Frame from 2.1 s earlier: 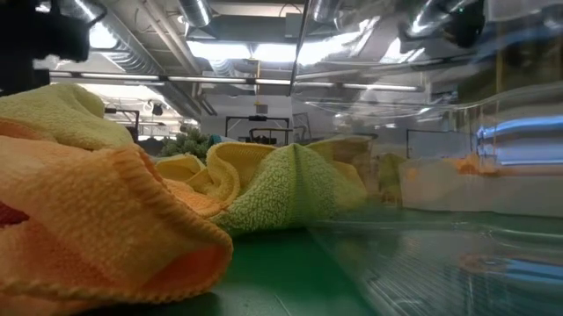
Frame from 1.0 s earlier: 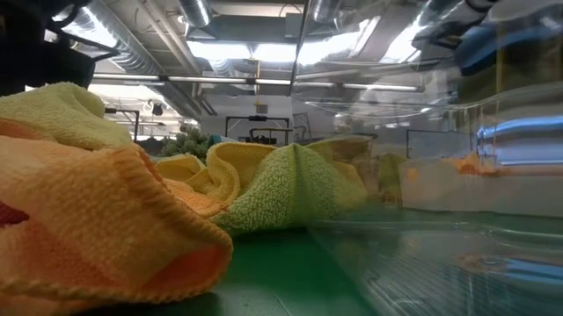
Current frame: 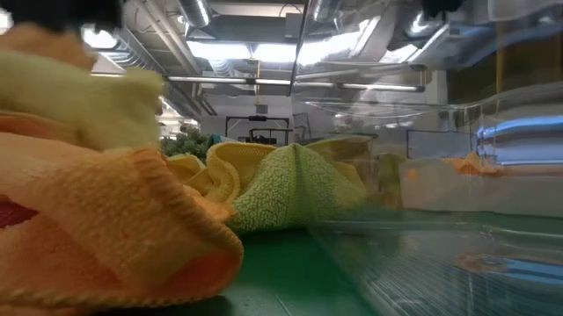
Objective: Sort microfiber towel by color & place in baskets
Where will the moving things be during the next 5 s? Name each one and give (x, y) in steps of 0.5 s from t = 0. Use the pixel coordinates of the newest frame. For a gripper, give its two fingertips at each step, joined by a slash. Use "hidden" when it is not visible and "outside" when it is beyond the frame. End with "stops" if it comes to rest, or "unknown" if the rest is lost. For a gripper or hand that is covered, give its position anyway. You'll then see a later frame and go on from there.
orange microfiber towel: (42, 75) (97, 48) (146, 51) (178, 54) (188, 52) (201, 49) (202, 49) (227, 54) (269, 52) (378, 76) (444, 83)
pale yellow microfiber towel: (79, 110) (110, 118) (121, 122) (125, 124) (125, 125) (125, 125) (125, 125) (136, 125) (187, 120) (212, 125) (216, 130)
yellow microfiber towel: hidden hidden (216, 98) (229, 105) (238, 110) (245, 110) (245, 110) (255, 123) (268, 140) (273, 147) (273, 147)
robot's left gripper: (64, 31)/(64, 30) outside outside outside outside outside outside outside (181, 8)/outside stops
robot's right gripper: (397, 18)/(388, 40) outside/(356, 9) outside outside outside/(266, 3) outside outside outside outside outside outside

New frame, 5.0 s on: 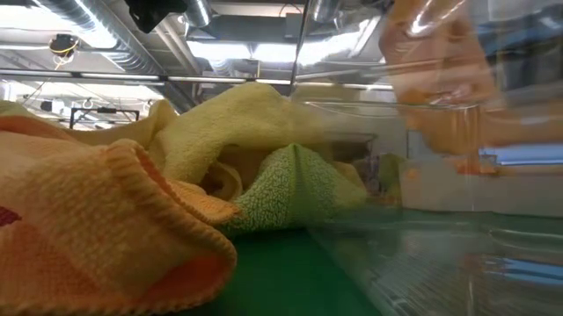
orange microfiber towel: (444, 83) (450, 97) (462, 112) (475, 145) (479, 160) (481, 158) (483, 156) (483, 152) (481, 148) (477, 149) (477, 154)
robot's right gripper: outside outside (470, 41)/(470, 41) (484, 120)/(484, 120) (478, 159)/(478, 159) (492, 176)/(492, 176) (490, 158)/(494, 157) (464, 104)/(472, 103) (476, 116)/(490, 111) (446, 113)/(457, 109) (448, 117)/(452, 121)

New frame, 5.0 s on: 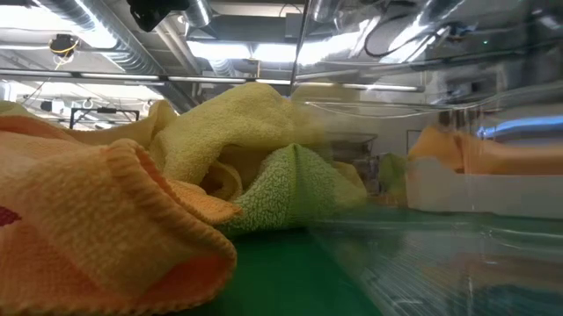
orange microfiber towel: (477, 154) (477, 157) (477, 157) (477, 158) (477, 159) (477, 159) (477, 159) (478, 161) (479, 164) (481, 164) (486, 162)
robot's left gripper: (186, 3)/outside (186, 3)/outside (186, 3)/outside (186, 3)/outside (186, 3)/outside (186, 3)/outside (186, 3)/outside (186, 3)/outside (186, 3)/outside (187, 3)/outside (194, 11)/outside
robot's right gripper: (448, 117)/(452, 121) (442, 116)/(450, 119) (446, 140)/(456, 137) (450, 147)/(461, 148) (452, 151)/(463, 153) (453, 151)/(461, 153) (450, 144)/(451, 145) (459, 155)/(459, 155) (465, 176)/(465, 176) (468, 177)/(468, 176) (468, 150)/(467, 148)

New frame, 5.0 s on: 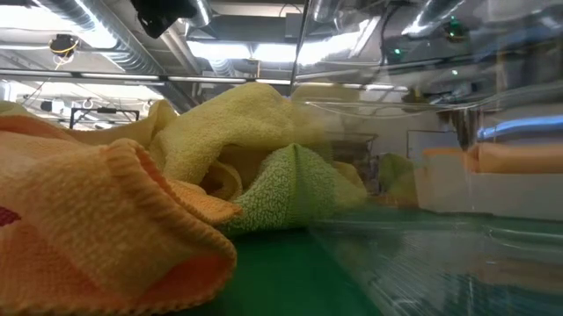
pale yellow microfiber towel: (216, 130) (216, 130) (216, 130) (216, 131) (202, 114) (169, 69) hidden hidden hidden (471, 167) (467, 181)
robot's left gripper: (194, 11)/outside (210, 20)/(203, 2) (237, 61)/(227, 35) (250, 117)/(242, 98) (259, 77)/(258, 76) outside outside outside outside outside (445, 12)/(445, 12)
robot's right gripper: (468, 150)/(467, 148) (454, 103)/(455, 105) (424, 56)/(424, 65) (398, 12)/(394, 28) (399, 13)/(392, 30) (399, 13)/(391, 30) (399, 24)/(393, 38) (399, 29)/(393, 41) stops

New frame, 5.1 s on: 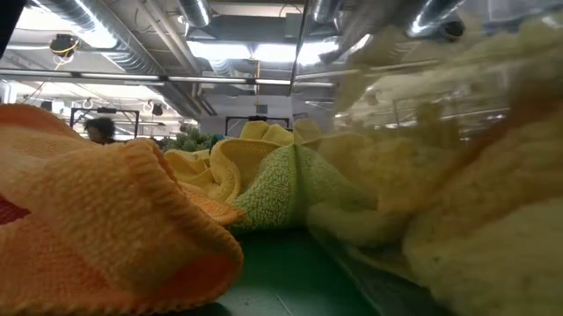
yellow microfiber towel: (273, 147) (273, 147) (273, 147) (273, 147) (273, 147) (273, 150) (273, 152) (273, 154) hidden hidden (283, 119)
robot's left gripper: (445, 33)/(445, 32) (435, 26)/outside outside outside (283, 109)/(279, 103) (259, 142)/(255, 139) (256, 143)/(261, 139) (267, 141)/(276, 137) (280, 152)/(289, 148) (289, 143)/(289, 143) (319, 22)/(319, 22)
robot's right gripper: (400, 29)/(394, 41) (401, 27)/(395, 40) (402, 27)/(395, 40) (402, 27)/(396, 40) (402, 27)/(396, 40) (401, 27)/(395, 40) (401, 27)/(396, 40) (401, 27)/(396, 41) (404, 29)/(399, 43) (424, 42)/(417, 53) (423, 38)/(417, 45)

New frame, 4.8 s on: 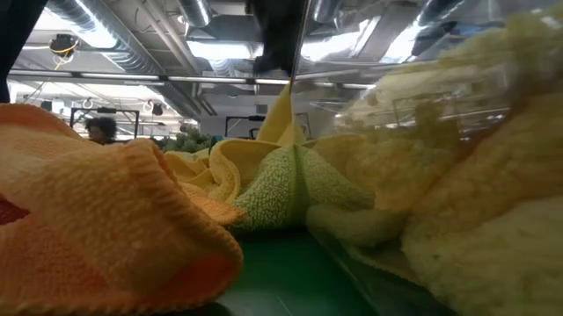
pale yellow microfiber towel: (466, 184) (466, 184) (466, 184) (466, 184) (464, 204) (462, 209) stops
yellow microfiber towel: (281, 133) (285, 97) (289, 44) hidden (462, 61) (422, 57) (441, 54) (447, 54) (437, 57) stops
robot's left gripper: (313, 82)/(313, 82) outside outside outside outside outside outside outside outside outside outside
robot's right gripper: (425, 39)/(418, 48) (421, 39)/(415, 46) (420, 40)/(414, 46) (420, 40)/(415, 46) (421, 40)/(415, 46) (423, 38)/(416, 45) (425, 36)/(417, 44) (427, 34)/(419, 44) outside outside outside

